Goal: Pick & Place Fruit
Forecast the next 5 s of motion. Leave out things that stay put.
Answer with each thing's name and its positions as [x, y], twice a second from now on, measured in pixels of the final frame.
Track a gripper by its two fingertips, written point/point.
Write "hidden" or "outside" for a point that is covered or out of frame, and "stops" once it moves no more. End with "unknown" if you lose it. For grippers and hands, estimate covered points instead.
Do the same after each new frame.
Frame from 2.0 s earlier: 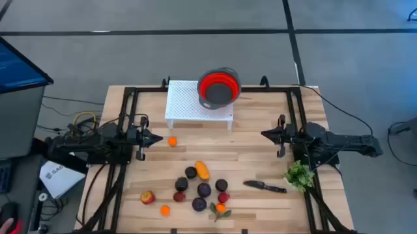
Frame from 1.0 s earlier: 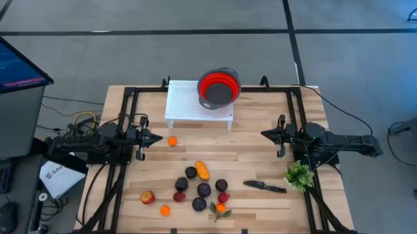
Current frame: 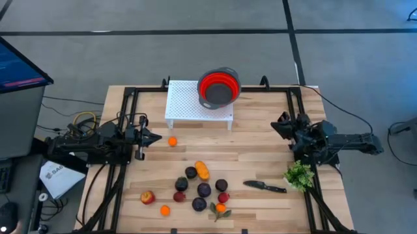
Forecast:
dark brown round fruit: [222, 185] [222, 185] [222, 185] [221, 185] [221, 185] [205, 147] [215, 90] [219, 87] [218, 88] stops
robot's left gripper: [162, 137]/[162, 137] [164, 137]/[164, 137] [167, 137]/[167, 138] [167, 137]/[167, 138] [167, 137]/[167, 138] [167, 137]/[167, 138] [168, 132]/[168, 133] [168, 131]/[168, 131] [168, 127]/[168, 128] [170, 126]/[171, 128] [172, 145]/[172, 149]
robot's right gripper: [270, 125]/[270, 125] [237, 143]/[237, 143] [219, 178]/[218, 168] [219, 191]/[218, 178] [221, 185]/[221, 176] [202, 159]/[204, 148] [214, 86]/[219, 79] [215, 91]/[220, 84] [214, 91]/[220, 82] [214, 91]/[219, 80] [224, 129]/[228, 117]

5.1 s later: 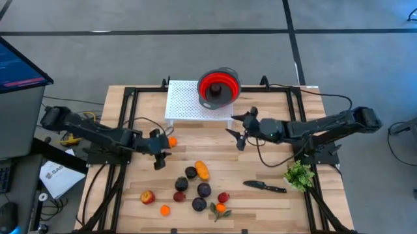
small orange: [172, 141] [172, 140] [173, 139] [177, 139] [184, 140] [197, 141] [203, 141] [208, 137] [215, 121] [221, 99] [224, 89]
robot's left gripper: [170, 148]/[171, 154] [168, 138]/[174, 147] [170, 137]/[175, 144] [175, 137]/[179, 142] [182, 140]/[185, 145] [198, 142]/[198, 147] [202, 140]/[201, 145] [202, 135]/[202, 141] [201, 121]/[202, 130] stops
robot's right gripper: [226, 130]/[231, 118] [227, 125]/[234, 115] [227, 123]/[234, 112] [227, 123]/[234, 112] [224, 132]/[229, 120] [219, 149]/[217, 135] [203, 146]/[200, 133] [204, 143]/[203, 139] [221, 103]/[223, 98] [224, 89]/[226, 84] [224, 88]/[226, 83]

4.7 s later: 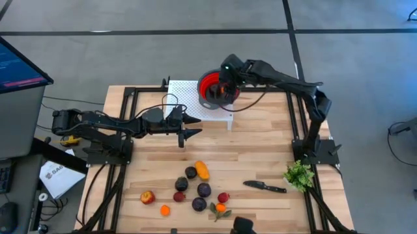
dark round plum: [191, 172] [191, 172] [191, 172] [191, 172] [191, 170] [192, 162] [197, 131] [206, 94] [211, 90] [211, 90] [215, 95]
robot's left gripper: [201, 121]/[202, 129] [201, 121]/[202, 129] [202, 131]/[202, 140] [192, 162]/[191, 172] [190, 163]/[193, 176] [191, 163]/[194, 172] [198, 123]/[201, 133] [211, 80]/[216, 88] [212, 85]/[217, 93] [208, 88]/[213, 96] [210, 88]/[216, 97]
robot's right gripper: [225, 89]/[227, 84] [226, 84]/[228, 79] [230, 114]/[231, 111] [226, 151]/[226, 148] [217, 156]/[217, 153] [219, 156]/[219, 153] [227, 147]/[228, 144] [228, 141]/[228, 138] stops

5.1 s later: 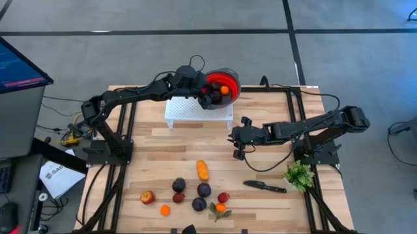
oblong orange mango: [202, 170] [202, 170] [202, 170] hidden hidden hidden [205, 120] [208, 107] [210, 94] [212, 89] [213, 96]
robot's left gripper: [211, 87]/[217, 96] [210, 87]/[214, 100] [191, 117]/[193, 129] [183, 137]/[186, 147] [181, 143]/[184, 153] [180, 139]/[184, 149] [182, 125]/[187, 135] [178, 104]/[185, 114] stops
robot's right gripper: [227, 140]/[228, 137] [227, 134]/[228, 132] [215, 154]/[215, 149] [198, 174]/[203, 162] [201, 172]/[206, 160] [202, 165]/[204, 158] [202, 125]/[205, 116] [210, 89]/[215, 83] [207, 89]/[213, 84] stops

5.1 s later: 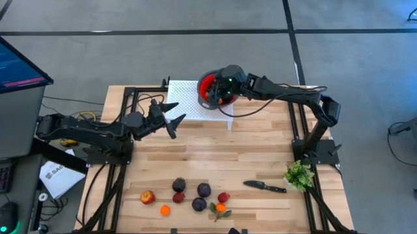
red pomegranate: [223, 197] [223, 197] [223, 197] [223, 197] [223, 197] [222, 194] [218, 178] [213, 151] [211, 144] [210, 138] [210, 136]
robot's left gripper: [179, 103]/[186, 114] [179, 103]/[186, 114] [183, 111]/[188, 122] [186, 133]/[187, 144] [184, 142]/[185, 152] [183, 139]/[185, 148] [185, 138]/[187, 147] [203, 140]/[206, 147] [207, 133]/[210, 139] stops
robot's right gripper: [206, 89]/[212, 82] [211, 101]/[215, 94] [212, 146]/[212, 141] [227, 187]/[226, 181] [231, 204]/[228, 190] [223, 199]/[222, 189] [217, 183]/[217, 178] [210, 154]/[211, 148] [209, 143]/[211, 137] stops

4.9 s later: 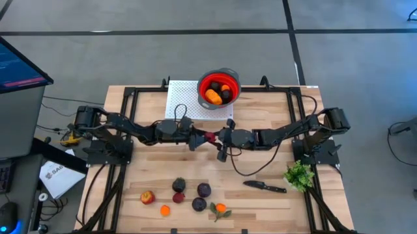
red pomegranate: [210, 136] [209, 135] [209, 134] [209, 136] [209, 131] [216, 119] [223, 108] [220, 88] [218, 79] hidden hidden
robot's left gripper: [208, 133]/[211, 138] [209, 131]/[211, 135] [209, 130]/[211, 133] [211, 135]/[210, 138] [210, 131]/[208, 135] [210, 130]/[207, 134] [209, 127]/[207, 136] [208, 129]/[206, 137] [208, 129]/[206, 137] [208, 129]/[206, 137] [207, 135]/[204, 145]
robot's right gripper: [208, 141]/[210, 135] [207, 140]/[209, 133] [210, 144]/[213, 134] [211, 145]/[215, 133] [207, 138]/[212, 125] [206, 136]/[209, 129] [219, 126]/[222, 119] [221, 87]/[225, 81] [220, 85]/[225, 79] [218, 80]/[224, 72] [220, 102]/[222, 96]

